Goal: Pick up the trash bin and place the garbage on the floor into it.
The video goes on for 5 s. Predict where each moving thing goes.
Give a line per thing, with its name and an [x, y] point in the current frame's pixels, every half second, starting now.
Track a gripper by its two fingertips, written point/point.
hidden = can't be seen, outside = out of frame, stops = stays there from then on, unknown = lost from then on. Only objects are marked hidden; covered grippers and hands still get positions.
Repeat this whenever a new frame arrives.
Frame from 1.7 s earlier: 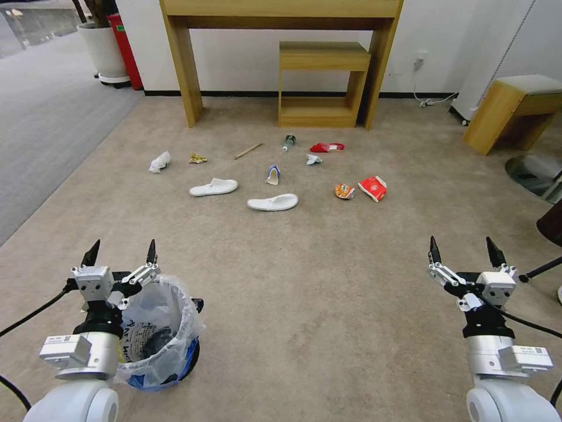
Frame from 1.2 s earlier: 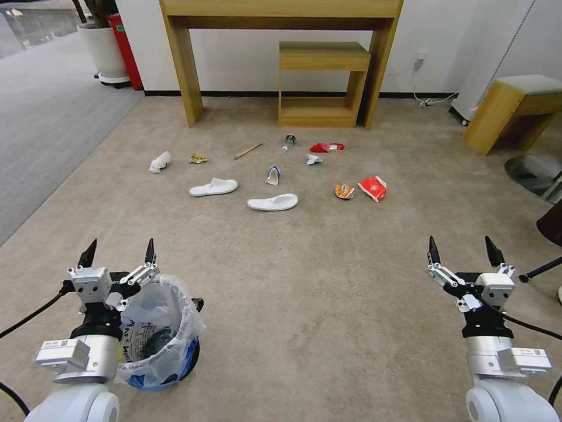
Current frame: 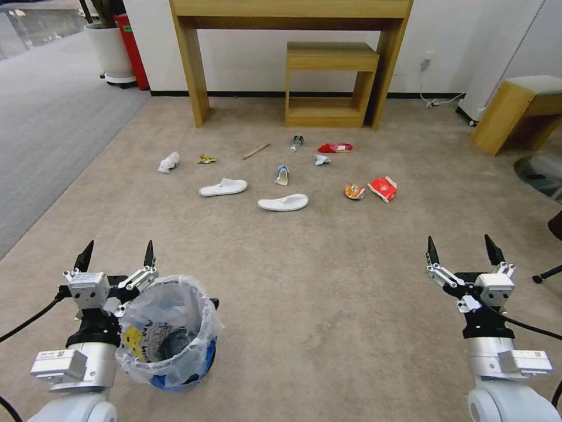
trash bin with plastic liner: [169, 333] [193, 333] [206, 332] stops
white slipper: [284, 203] [296, 203] [303, 203] stops
white slipper: [224, 187] [236, 187] [243, 187] stops
robot's left gripper: [97, 247]/[153, 245] [98, 247]/[154, 245] [99, 272]/[151, 265] [126, 320]/[173, 312] [130, 318]/[174, 314] [134, 315]/[175, 311] [149, 322]/[188, 320] [156, 327]/[193, 324] [159, 326]/[195, 325] [164, 325]/[185, 324] [172, 324]/[174, 324]

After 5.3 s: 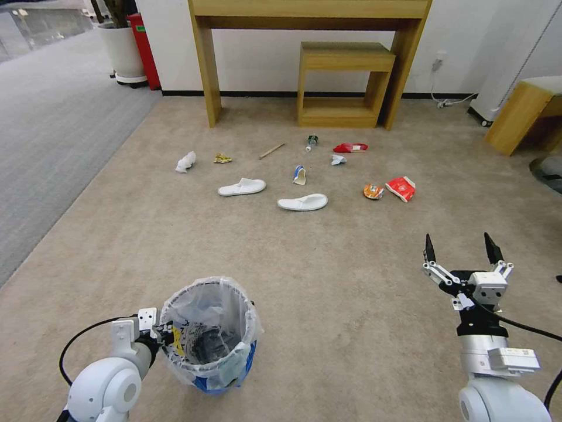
trash bin with plastic liner: [211, 335] [189, 320] [167, 304] [149, 292] [144, 293] [144, 292] [146, 291] [146, 291] [147, 291] [147, 292] [151, 294]
white slipper: [303, 203] [303, 203] [303, 203] [303, 203] [303, 203] [304, 203] [321, 203] [349, 203] [376, 203] [387, 204] [391, 211]
white slipper: [242, 187] [242, 187] [242, 187] [242, 187] [242, 187] [243, 187] [260, 187] [285, 187] [311, 187] [321, 188] [323, 194]
robot's left gripper: [170, 325]/[171, 324] [173, 308]/[173, 307] [146, 300]/[147, 300] [100, 315]/[101, 315] [97, 313]/[97, 313] [100, 312]/[100, 311] [99, 308]/[99, 308] [101, 307]/[102, 307] [102, 309]/[102, 309] [102, 309]/[102, 309] [107, 309]/[108, 309]
robot's right gripper: [486, 236]/[428, 237] [487, 236]/[429, 236] [491, 233]/[433, 231] [492, 232]/[434, 230] [495, 235]/[437, 232] [490, 235]/[433, 233] [489, 235]/[431, 233] [488, 235]/[430, 233] [489, 233]/[431, 231] [491, 233]/[432, 232] [491, 226]/[433, 225]

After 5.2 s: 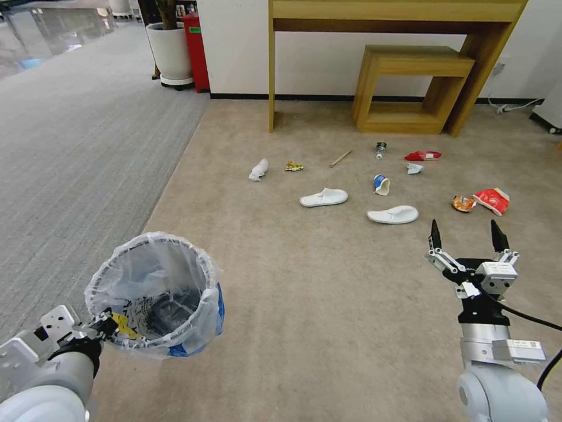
trash bin with plastic liner: [155, 295] [160, 303] [165, 299] [160, 291] [161, 289] [166, 290] [169, 292] [166, 292] [165, 294] stops
white slipper: [393, 215] [397, 224] [405, 241] [415, 261] [426, 287] [439, 314] [452, 344] [465, 372] [471, 384] stops
white slipper: [324, 198] [325, 207] [329, 220] [332, 238] [337, 259] [341, 282] [346, 308] [351, 331] [353, 340] stops
robot's left gripper: [110, 311]/[110, 311] [117, 319]/[117, 318] [126, 313]/[126, 313] [113, 302]/[114, 302] [118, 295]/[119, 295] [122, 295]/[122, 295] [124, 297]/[125, 297] [119, 298]/[119, 298] [120, 300]/[120, 300] [118, 304]/[119, 303] [120, 306]/[120, 306]
robot's right gripper: [493, 223]/[434, 223] [488, 228]/[431, 227] [489, 229]/[432, 227] [480, 230]/[426, 229] [464, 231]/[412, 235] [460, 238]/[410, 241] [460, 238]/[409, 241] [460, 240]/[409, 242] [474, 246]/[424, 242] [467, 302]/[432, 278] [486, 345]/[448, 317]

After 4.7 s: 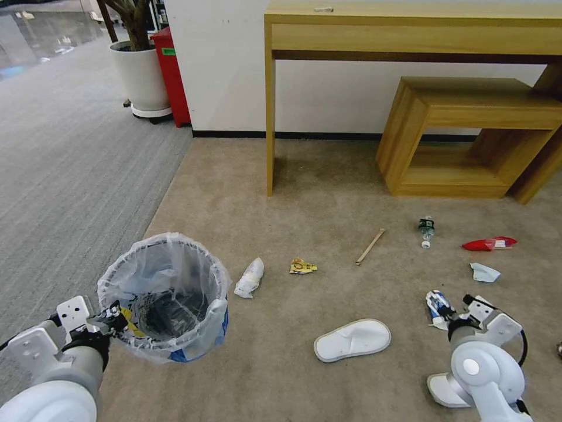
white slipper: [471, 384] [471, 384] [471, 384] [471, 384] [471, 384] [471, 384] [471, 384] [471, 384] [470, 383] [467, 380] [449, 347]
robot's right gripper: [468, 318]/[434, 292] [495, 356]/[456, 327] [510, 391]/[470, 358] [500, 402]/[461, 370] [513, 404]/[472, 372] [525, 409]/[483, 377] [519, 401]/[478, 371] [486, 394]/[450, 365] [480, 392]/[448, 367] [477, 386]/[464, 375] [468, 377]/[468, 377]

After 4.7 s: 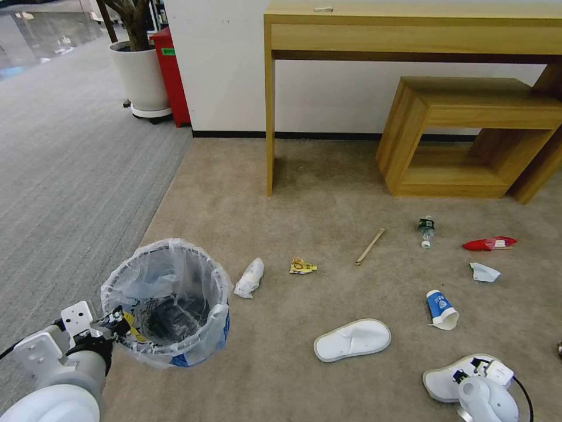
trash bin with plastic liner: [166, 303] [170, 306] [174, 309] [179, 310] [186, 310] [200, 315] [204, 316] [207, 321] [205, 320] [202, 317] [199, 314]
white slipper: [465, 378] [438, 327] [411, 276] [362, 240] [278, 226] [219, 230] [186, 245] [197, 282] [203, 302] [204, 318] [201, 318]
robot's left gripper: [120, 309]/[121, 309] [122, 310]/[122, 310] [128, 313]/[128, 313] [135, 316]/[136, 316] [143, 316]/[143, 316] [157, 320]/[157, 320] [160, 319]/[161, 319] [165, 323]/[165, 323] [158, 325]/[159, 325] [157, 321]/[157, 321] [155, 319]/[156, 319]
robot's right gripper: [473, 384]/[467, 379] [466, 370]/[466, 370] [443, 293]/[443, 293] [357, 228]/[357, 228] [281, 234]/[281, 234] [222, 236]/[221, 236] [189, 249]/[189, 249] [198, 252]/[189, 269] [256, 227]/[234, 253] [367, 223]/[333, 227] [432, 265]/[395, 250]

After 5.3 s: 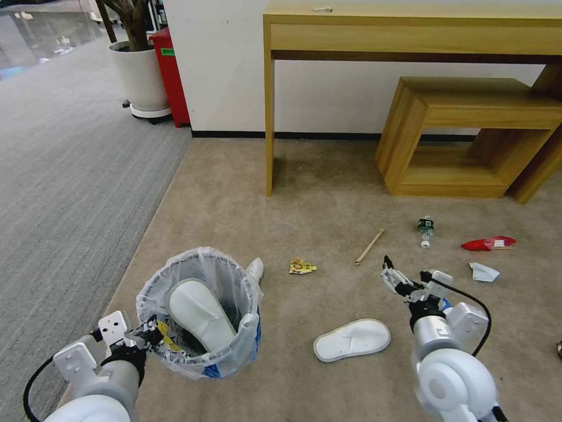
trash bin with plastic liner: [199, 313] [198, 317] [199, 322] [200, 326] [201, 324] [202, 323] [204, 321] [205, 319] stops
white slipper: [202, 317] [199, 322] [200, 327] [201, 330] [203, 328] [204, 327] [206, 325] [207, 324] [209, 323] stops
white slipper: [353, 340] [353, 340] [353, 340] [353, 340] [353, 340] [351, 330] [349, 285] [346, 240] [316, 204] [252, 233] [209, 258]
robot's left gripper: [155, 319]/[156, 319] [153, 323]/[154, 323] [157, 328]/[157, 328] [155, 331]/[155, 331] [157, 328]/[158, 328] [157, 327]/[158, 326] [157, 323]/[158, 323] [158, 321]/[158, 320] [162, 323]/[163, 323] stops
robot's right gripper: [420, 275]/[385, 259] [388, 313]/[360, 290] [386, 326]/[364, 298] [373, 342]/[353, 314] [366, 339]/[351, 317] [358, 335]/[353, 329] [359, 329]/[359, 329] [377, 259]/[377, 259] [309, 186]/[309, 186] [255, 214]/[255, 214] [203, 266]/[203, 266]

